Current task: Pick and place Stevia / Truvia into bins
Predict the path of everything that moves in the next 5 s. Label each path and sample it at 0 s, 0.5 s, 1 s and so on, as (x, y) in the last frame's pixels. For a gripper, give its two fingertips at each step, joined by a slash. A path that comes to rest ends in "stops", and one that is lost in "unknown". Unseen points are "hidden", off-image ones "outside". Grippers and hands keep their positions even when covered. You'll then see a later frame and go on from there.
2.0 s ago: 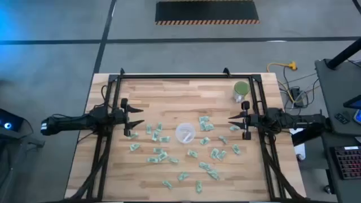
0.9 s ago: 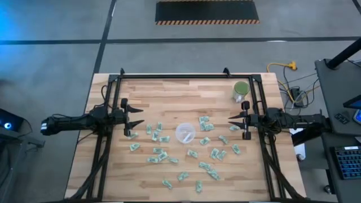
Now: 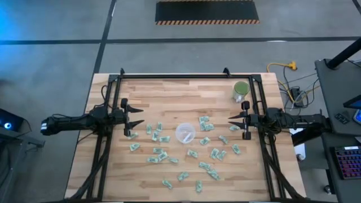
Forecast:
robot's left gripper: (144, 112)/(145, 120) (144, 112)/(145, 120) (144, 112)/(145, 120) (143, 111)/(144, 119) (140, 105)/(140, 113) (140, 100)/(143, 108) (150, 111)/(151, 119) (149, 117)/(150, 125) (133, 129)/(135, 136) (132, 128)/(134, 136) (131, 131)/(133, 138)
robot's right gripper: (228, 122)/(228, 119) (228, 122)/(228, 119) (229, 121)/(228, 119) (236, 115)/(236, 112) (233, 116)/(233, 114) (228, 118)/(228, 116) (225, 119)/(225, 116) stops

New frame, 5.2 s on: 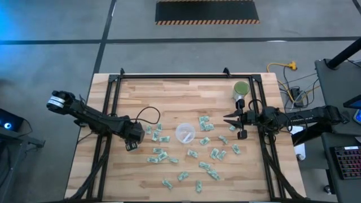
green sweetener packet: (209, 127) (209, 127) (209, 127) (209, 127) (209, 127) (209, 127) (208, 127) (208, 128) (207, 129) (199, 132) (190, 135)
robot's left gripper: (131, 133)/(132, 137) (137, 135)/(137, 135) (172, 131)/(172, 131) (183, 129)/(183, 129) (184, 125)/(183, 131) (174, 122)/(174, 128) (166, 121)/(166, 127) (165, 120)/(165, 127) (162, 118)/(163, 125) (159, 116)/(160, 123) (156, 117)/(157, 124)
robot's right gripper: (223, 119)/(223, 117) (223, 119)/(223, 117) (223, 119)/(223, 117) (223, 119)/(223, 117) (218, 130)/(217, 128) (212, 131)/(212, 129) (210, 127)/(210, 125) (209, 129)/(209, 128) (209, 131)/(209, 131) (194, 130)/(194, 130) (186, 133)/(186, 133)

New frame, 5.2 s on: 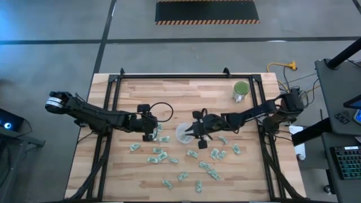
green sweetener packet: (159, 127) (159, 127) (159, 127) (159, 127) (164, 123) (177, 126) (184, 132) stops
robot's left gripper: (156, 117)/(157, 124) (157, 120)/(159, 126) (158, 122)/(160, 127) (159, 125)/(160, 128) (162, 122)/(162, 123) (176, 123)/(176, 123) (184, 130)/(184, 131) (182, 126)/(181, 133) (172, 122)/(172, 129) (168, 121)/(168, 128) (163, 120)/(163, 127)
robot's right gripper: (185, 134)/(185, 132) (195, 133)/(194, 128) (199, 134)/(199, 131) (200, 134)/(199, 132) (207, 126)/(207, 124) (209, 124)/(209, 122) (211, 124)/(211, 122) (207, 120)/(208, 116) (207, 119)/(207, 116) (204, 120)/(204, 118) (204, 117)/(204, 117)

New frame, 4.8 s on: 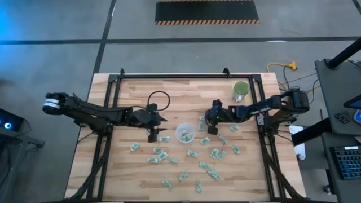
green sweetener packet: (204, 119) (198, 121) (191, 128) (187, 132) stops
green sweetener packet: (164, 139) (164, 139) (164, 139) (164, 139) (164, 139) (164, 139) (164, 140) hidden (176, 124) (186, 134) (186, 134)
robot's left gripper: (167, 121)/(167, 128) (158, 121)/(159, 128) (158, 122)/(159, 128) (158, 122)/(158, 129) (163, 133)/(162, 140) (165, 137)/(164, 143) (163, 139)/(163, 140) (164, 124)/(164, 124) (177, 128)/(177, 128) (182, 129)/(182, 131) (179, 124)/(179, 132)
robot's right gripper: (205, 118)/(205, 118) (199, 118)/(199, 118) (192, 130)/(192, 130) (187, 133)/(186, 130) (191, 134)/(191, 129) (203, 129)/(203, 125) (206, 128)/(206, 125) (207, 128)/(207, 126) (207, 126)/(207, 124) (207, 126)/(207, 124) (204, 127)/(204, 124)

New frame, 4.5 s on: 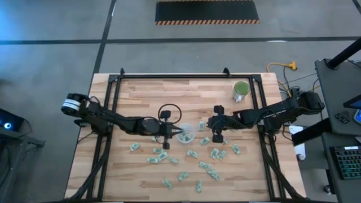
green sweetener packet: (201, 126) (201, 126) (201, 126) (202, 126) (202, 121) (197, 119) (188, 132) (186, 135) stops
robot's left gripper: (182, 129)/(182, 131) (179, 124)/(179, 132) (171, 122)/(171, 130) (170, 122)/(171, 130) (169, 121)/(169, 129) (156, 120)/(157, 127) (154, 121)/(155, 128) (151, 121)/(152, 128) (146, 125)/(148, 132) (148, 128)/(149, 134) (148, 130)/(148, 132)
robot's right gripper: (207, 126)/(207, 124) (204, 127)/(204, 124) (202, 125)/(203, 120) (203, 125)/(203, 123) (202, 119)/(202, 119) (195, 121)/(195, 121) (187, 129)/(187, 129) (188, 131)/(188, 127) (193, 131)/(193, 126) (194, 131)/(194, 127) (196, 131)/(196, 128)

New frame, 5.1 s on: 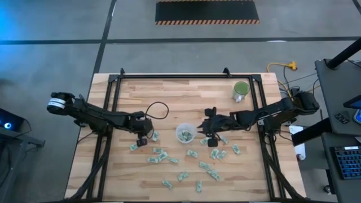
green sweetener packet: hidden (165, 125) (176, 130) (183, 134) stops
green sweetener packet: (223, 139) hidden hidden hidden hidden (222, 139) hidden (196, 127) (188, 132) (186, 134) (186, 135)
robot's left gripper: (148, 130)/(148, 131) (158, 123)/(158, 124) (176, 129)/(176, 130) (185, 133)/(185, 136) (178, 129)/(178, 135) (174, 128)/(173, 134) (172, 127)/(172, 134) (158, 124)/(159, 130) (152, 126)/(153, 132) (152, 126)/(154, 132) (156, 132)/(156, 137)
robot's right gripper: (198, 131)/(198, 128) (216, 123)/(217, 121) (218, 130)/(219, 128) (219, 134)/(220, 132) (222, 136)/(222, 133) (222, 139)/(222, 136) (218, 138)/(218, 138) (200, 128)/(200, 128) (188, 131)/(188, 131) (187, 133)/(187, 129) (200, 132)/(200, 127)

